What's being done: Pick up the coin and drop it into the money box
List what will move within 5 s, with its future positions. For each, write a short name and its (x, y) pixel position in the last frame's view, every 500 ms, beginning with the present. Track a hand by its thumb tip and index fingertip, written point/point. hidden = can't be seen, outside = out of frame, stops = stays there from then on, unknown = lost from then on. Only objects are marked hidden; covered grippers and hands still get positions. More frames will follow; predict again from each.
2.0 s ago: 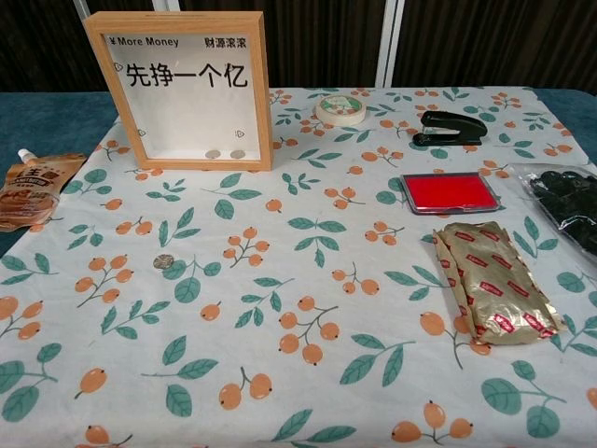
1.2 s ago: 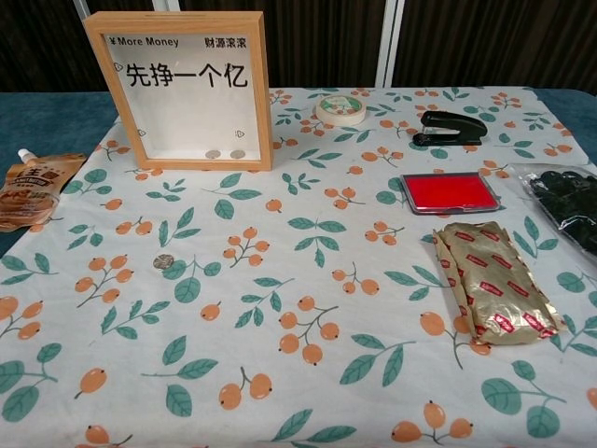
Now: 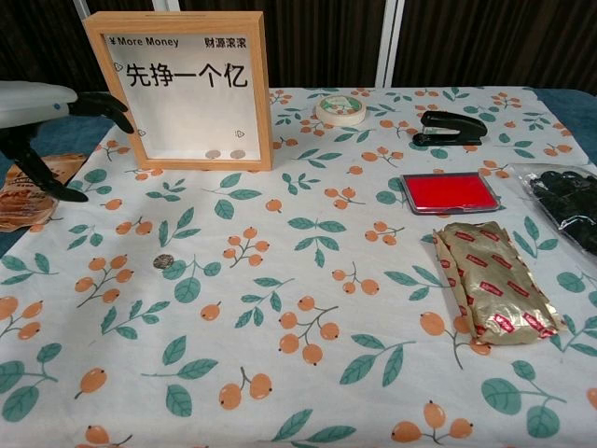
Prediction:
five-fingered robot hand: (86, 199)/(131, 132) (135, 238)/(175, 182) (155, 252)/(195, 195) (156, 259)/(195, 205) (155, 263)/(193, 211) (157, 266)/(195, 215) (163, 267)/(197, 217) (163, 268)/(194, 228) (163, 269)/(185, 240) (161, 271)/(171, 249) (160, 270)/(161, 255)

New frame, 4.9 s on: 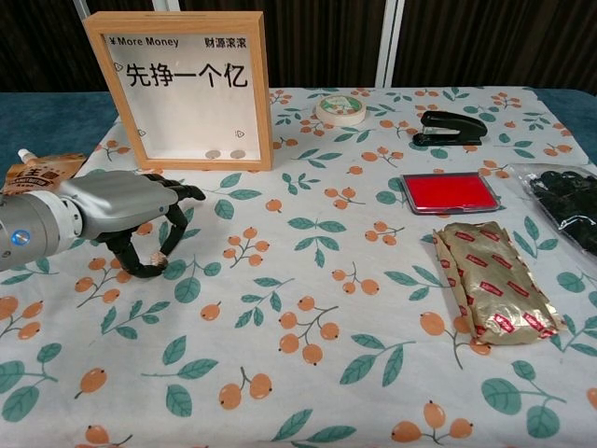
silver coin: (159, 260) (152, 263) (151, 251) (109, 174) (65, 62) hidden hidden hidden hidden hidden hidden
five-fingered robot hand: (161, 271)/(163, 254) (156, 268)/(154, 260) (155, 256)/(153, 249) (113, 179)/(109, 171) (72, 70)/(65, 58) outside outside outside outside outside outside

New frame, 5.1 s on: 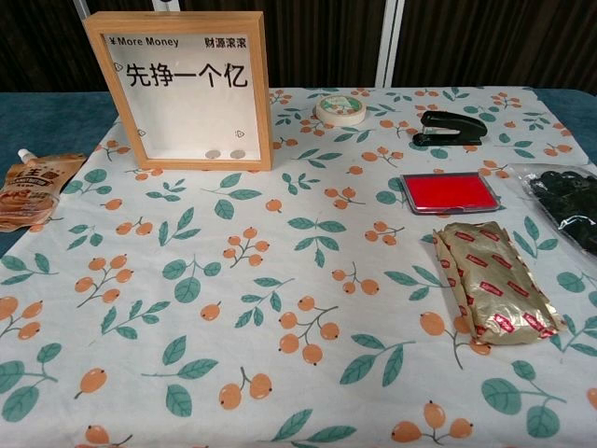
silver coin: hidden (174, 4) (178, 7) (180, 8) (180, 7) (184, 7) (186, 7) stops
five-fingered robot hand: outside (175, 9)/(177, 1) (179, 13)/(181, 4) (180, 14)/(183, 5) (180, 12)/(184, 4) (184, 10)/(188, 4) (185, 7)/(190, 5) (188, 5)/(192, 6) stops

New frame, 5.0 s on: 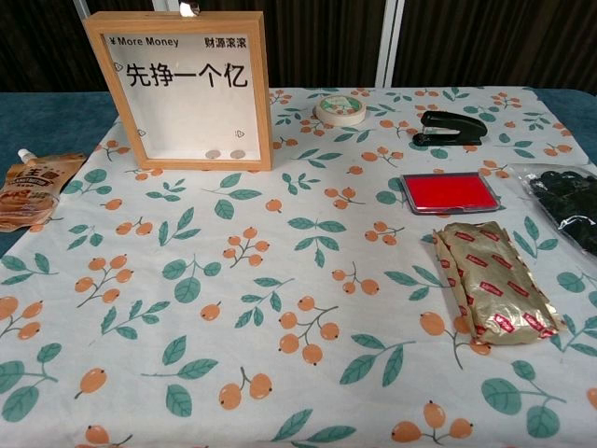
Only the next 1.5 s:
silver coin: (188, 10) (229, 152) stops

